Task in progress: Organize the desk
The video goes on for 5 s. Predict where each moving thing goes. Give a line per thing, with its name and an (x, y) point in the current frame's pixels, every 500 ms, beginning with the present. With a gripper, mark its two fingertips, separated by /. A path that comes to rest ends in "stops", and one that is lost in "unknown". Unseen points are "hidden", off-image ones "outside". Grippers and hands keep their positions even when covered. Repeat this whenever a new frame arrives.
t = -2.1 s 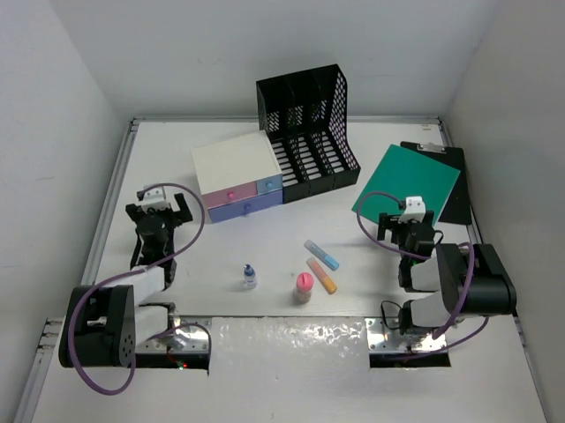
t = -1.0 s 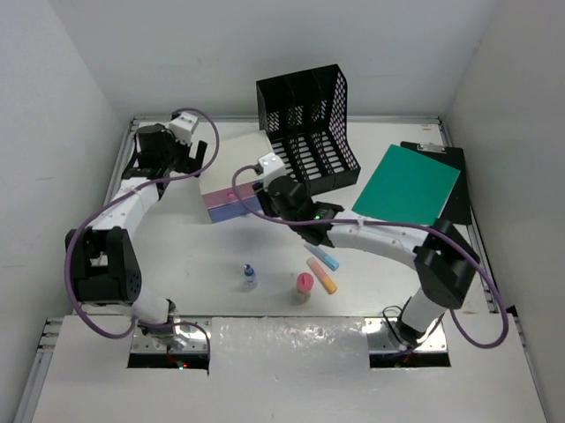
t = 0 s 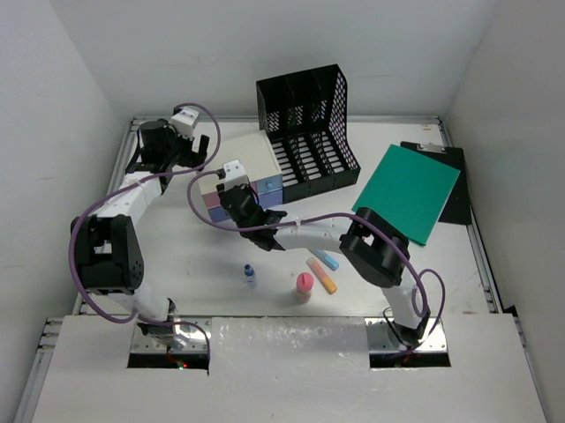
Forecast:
pink drawer: (230, 194) (230, 194) (230, 194) (230, 195) (234, 205) (237, 212) stops
clear jar with pink cap: (304, 287) (304, 287) (304, 287) (304, 287) (304, 287) (304, 287) (304, 287) (304, 287) (304, 287) hidden (270, 212)
robot's left gripper: (180, 142)/(207, 153) (180, 142)/(207, 153) (181, 141)/(208, 152) (182, 139)/(208, 151) (181, 137)/(208, 148) (181, 136)/(208, 148) (181, 137)/(208, 148) (189, 144)/(214, 158) (195, 147)/(219, 167) (218, 167)/(230, 198) (254, 178)/(256, 217)
robot's right gripper: (229, 192)/(239, 188) (228, 191)/(238, 188) (230, 192)/(235, 190) (231, 197)/(235, 196) (240, 220)/(244, 219) (240, 230)/(246, 227) (251, 242)/(279, 218) (295, 283)/(316, 255) (300, 287)/(308, 277) (294, 259)/(304, 247) (264, 210)/(275, 198)

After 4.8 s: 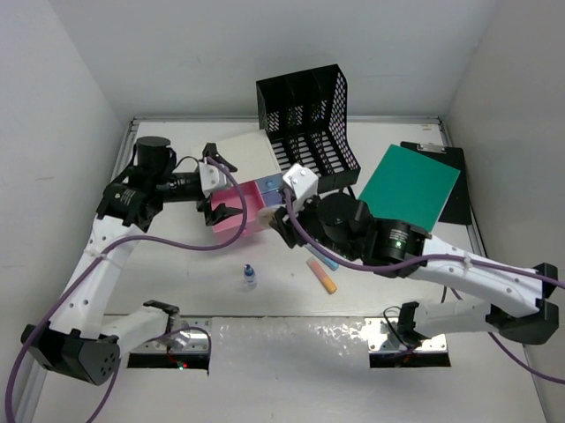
clear jar with pink cap: (275, 215) (262, 206) hidden (245, 189) (242, 195) (244, 206) (244, 215) (237, 217) stops
robot's left gripper: (240, 172)/(245, 212) (260, 179)/(262, 219) (259, 186)/(261, 203) (236, 178)/(237, 193) (233, 178)/(231, 192) (235, 191)/(233, 205) (234, 183)/(231, 216) (211, 114)/(231, 145) (196, 122)/(222, 137) (197, 127)/(223, 141) (198, 129)/(223, 144)
robot's right gripper: (273, 218)/(284, 206) (258, 204)/(268, 194) (255, 198)/(276, 180) (282, 203)/(311, 180) (291, 204)/(321, 182) (289, 206)/(319, 184) (286, 206)/(316, 184) (283, 208)/(296, 199) (241, 236)/(253, 227) (232, 237)/(241, 231) (237, 233)/(247, 228)

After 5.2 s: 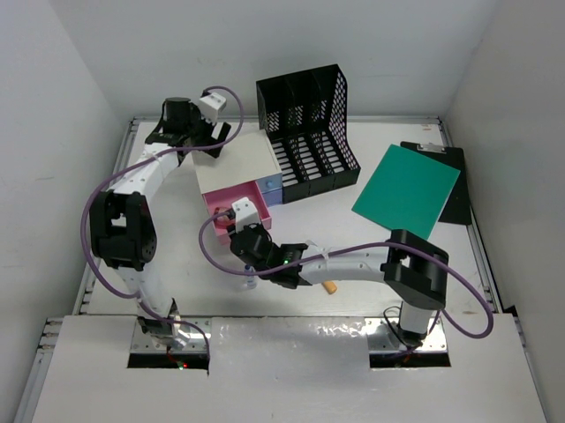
pink drawer: (237, 214) (237, 214) (233, 210) (231, 204) (231, 195) stops
clear jar with pink cap: (236, 215) (235, 215) (230, 209) (232, 198) hidden hidden hidden hidden hidden hidden hidden
robot's left gripper: (198, 129)/(223, 144) (199, 128)/(223, 144) (203, 132)/(226, 149) (208, 138)/(229, 152) stops
robot's right gripper: (238, 232)/(249, 227) (241, 234)/(248, 230) (241, 223)/(243, 222) (237, 214)/(239, 213) (234, 193)/(236, 192) (239, 201)/(256, 193) (245, 212)/(254, 208) (247, 206)/(255, 204) (245, 203)/(252, 201) (248, 200)/(249, 200) (257, 221)/(258, 220)

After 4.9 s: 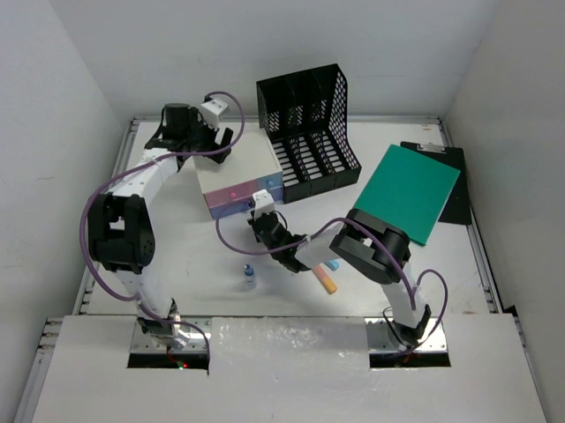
wide purple-blue drawer: (247, 205) (247, 205) (247, 205) (247, 205) (247, 206) (251, 215) stops
robot's right gripper: (258, 218)/(258, 218) (245, 206)/(253, 203) (245, 204)/(252, 202) (247, 203)/(251, 202) (248, 206)/(251, 204) (256, 225)/(259, 223) (257, 239)/(269, 231) (275, 255)/(291, 235) (253, 294)/(258, 270) (245, 283)/(247, 274) (238, 210)/(239, 201)

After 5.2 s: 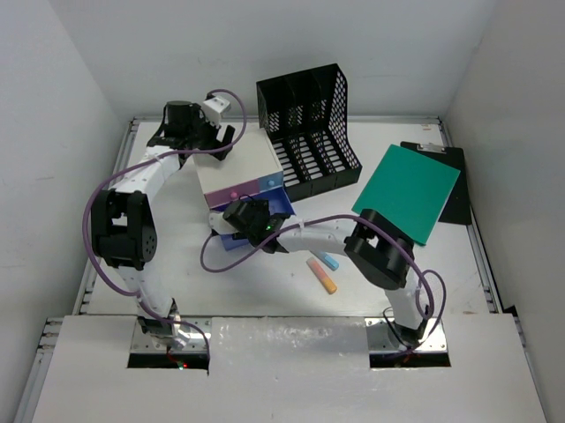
small light blue drawer: (270, 182) (270, 182) (270, 182) (270, 182) (270, 182) (270, 182) (270, 182) (273, 188) (277, 196) stops
small clear bottle with blue cap: hidden hidden (255, 211) (266, 215) (271, 212) (271, 210) (271, 210) hidden hidden hidden hidden
robot's right gripper: (258, 217)/(258, 200) (258, 213)/(264, 196) (272, 190)/(281, 186) (269, 185)/(275, 183) (269, 179)/(274, 178) (267, 181)/(275, 180) (270, 182)/(273, 181) (273, 197)/(277, 196) (277, 219)/(292, 212) (311, 251)/(333, 240) (318, 279)/(334, 269)

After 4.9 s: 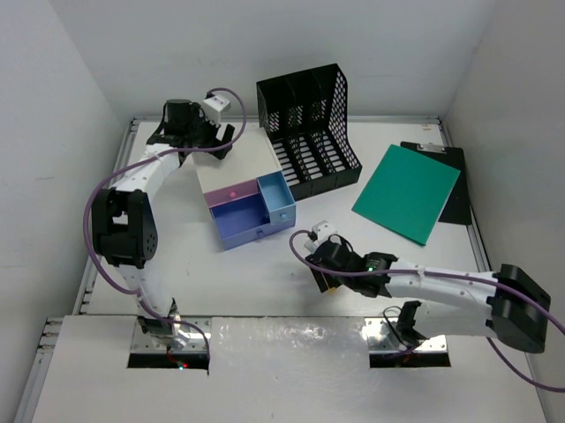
orange highlighter: (321, 275) (320, 276) (287, 264) (274, 184) (269, 182) hidden hidden (282, 196) stops
robot's right gripper: (318, 277)/(335, 266) (315, 283)/(323, 277) (298, 280)/(300, 277) (266, 173)/(270, 170) (272, 187)/(275, 184) (275, 200)/(286, 194) (284, 193)/(308, 179) (311, 252)/(331, 233) (308, 258)/(326, 242) (313, 255)/(317, 251) (317, 229)/(321, 226)

